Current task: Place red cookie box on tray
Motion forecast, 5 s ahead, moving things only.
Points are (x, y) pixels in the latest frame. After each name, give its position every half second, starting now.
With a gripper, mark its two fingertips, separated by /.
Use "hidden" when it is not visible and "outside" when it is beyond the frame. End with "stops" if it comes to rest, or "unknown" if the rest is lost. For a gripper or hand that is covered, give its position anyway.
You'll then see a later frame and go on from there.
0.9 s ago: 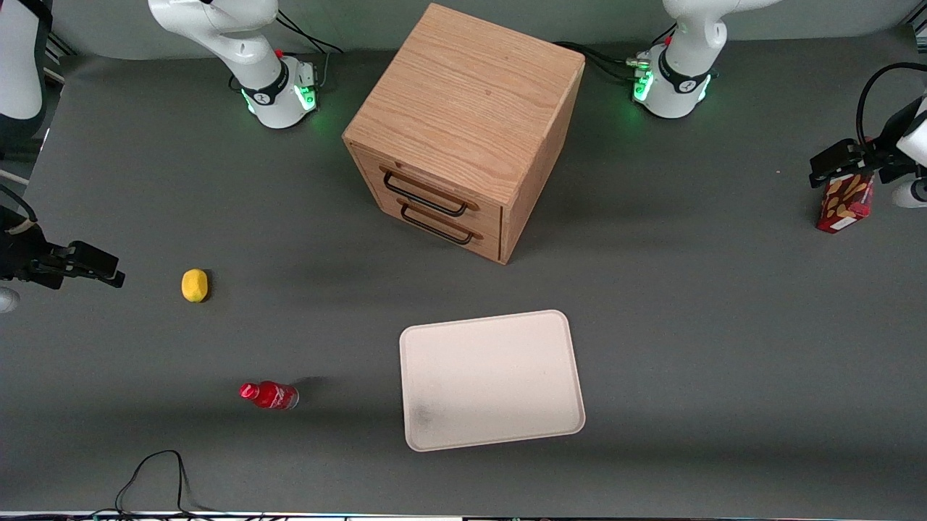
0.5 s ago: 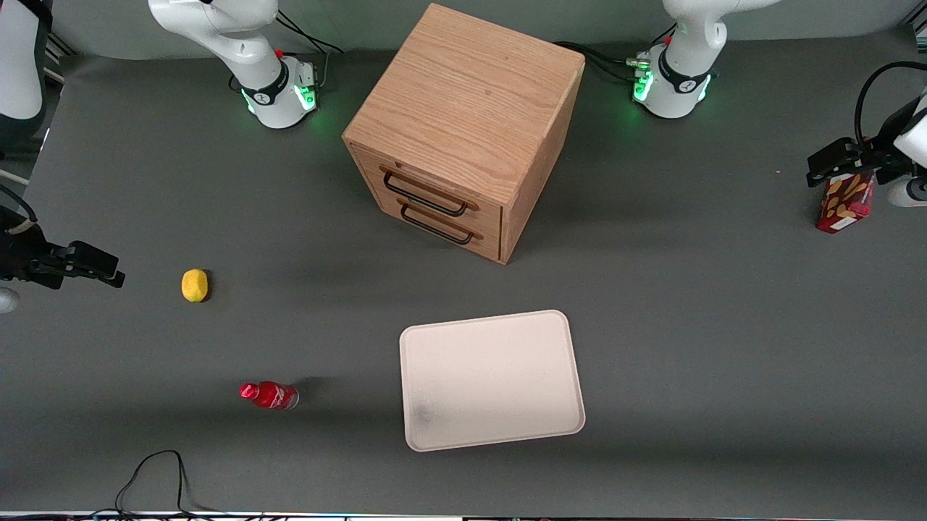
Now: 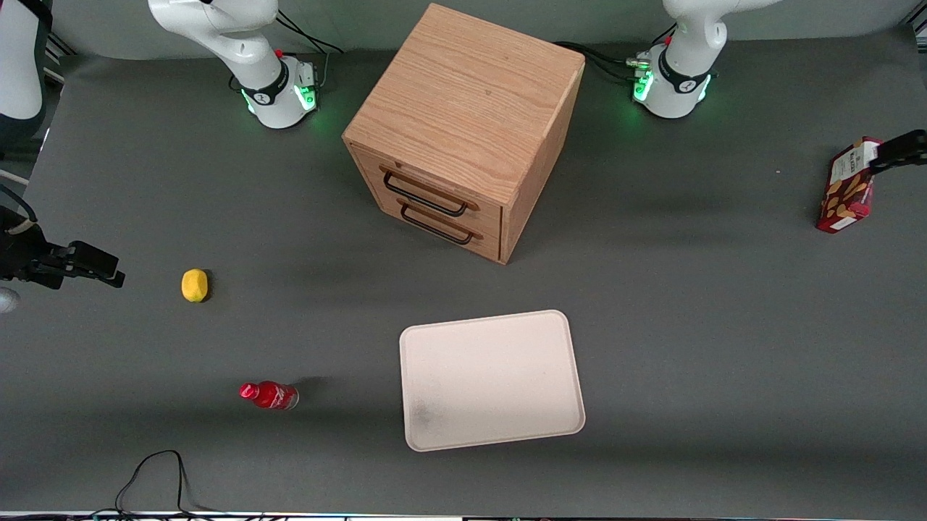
red cookie box: (850, 185) (850, 185) (850, 185) (850, 185) (849, 188) (858, 206) (791, 246) (709, 289) (602, 345) (565, 362) (562, 363)
gripper: (875, 169)/outside (923, 158)/outside (869, 171)/(913, 184) (848, 172)/(886, 186) (852, 180)/(861, 183) (863, 200)/(865, 200) (861, 238)/(863, 238) (718, 280)/(720, 280) (592, 349)/(594, 349) (564, 363)/(568, 361) (554, 376)/(593, 366)

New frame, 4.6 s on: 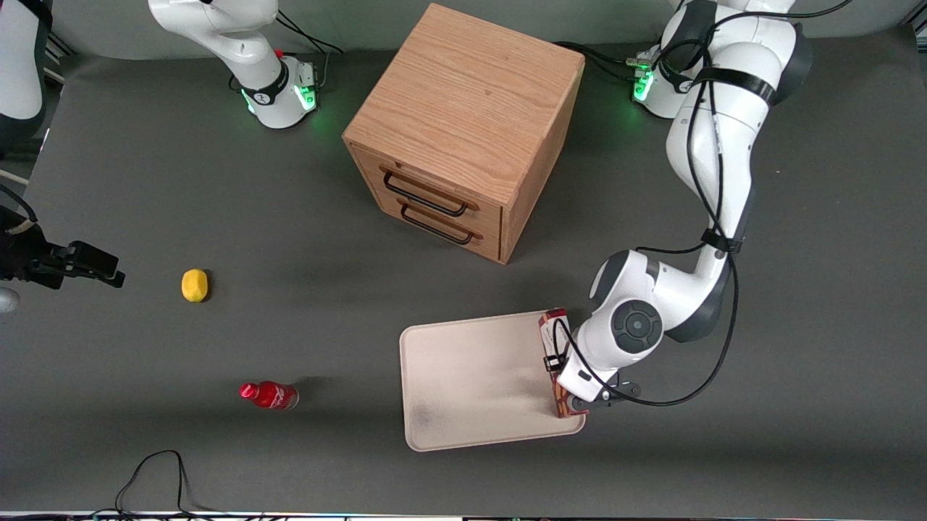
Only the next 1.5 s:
gripper: (560, 365)/(571, 363) (566, 378)/(609, 367) (703, 294)/(756, 280) (807, 198)/(874, 196)

